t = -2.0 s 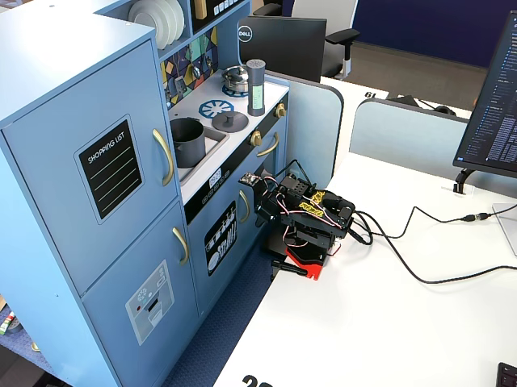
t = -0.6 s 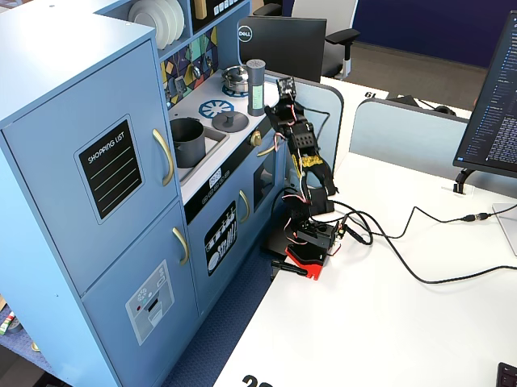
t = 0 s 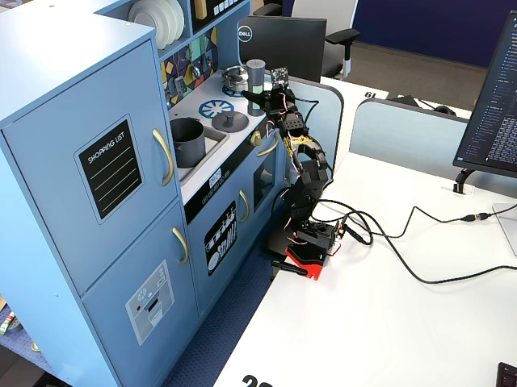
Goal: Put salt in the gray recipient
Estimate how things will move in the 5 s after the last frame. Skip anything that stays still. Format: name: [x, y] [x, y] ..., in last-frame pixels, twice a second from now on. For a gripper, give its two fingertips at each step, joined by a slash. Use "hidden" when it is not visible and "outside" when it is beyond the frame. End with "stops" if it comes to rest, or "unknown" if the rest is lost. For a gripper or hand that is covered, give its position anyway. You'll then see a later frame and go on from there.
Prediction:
gray salt shaker: [256, 88] [256, 88] [253, 82] [249, 72] [211, 87] [189, 101] [181, 104] [179, 104] [177, 105] [176, 101] [183, 95]
black robot gripper: [242, 94]/[264, 90] [239, 88]/[262, 84] [238, 79]/[259, 77] [239, 69]/[254, 71] [204, 75]/[211, 88] [182, 86]/[181, 105] [175, 88]/[170, 109] [176, 90]/[169, 109] [175, 89]/[168, 110] [175, 86]/[166, 106] [181, 80]/[176, 100]

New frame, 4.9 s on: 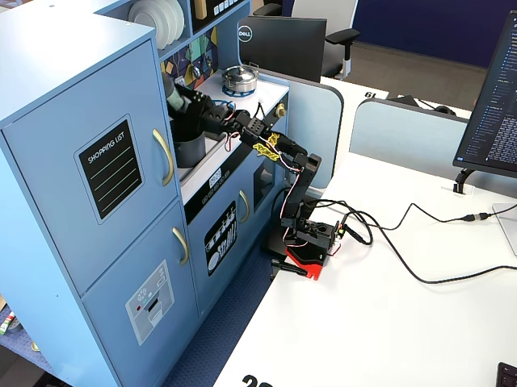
gray salt shaker: [176, 101] [213, 74] [248, 73] [254, 78] [255, 81] [256, 83] stops
black robot gripper: [175, 85]/[166, 106] [204, 62]/[215, 73] [235, 68]/[251, 68] [242, 74]/[258, 72] [243, 77]/[259, 75] [243, 79]/[260, 78] [244, 98]/[259, 97] [247, 142]/[257, 142] [249, 186]/[254, 187] [251, 216]/[254, 217] [254, 224]/[256, 226]

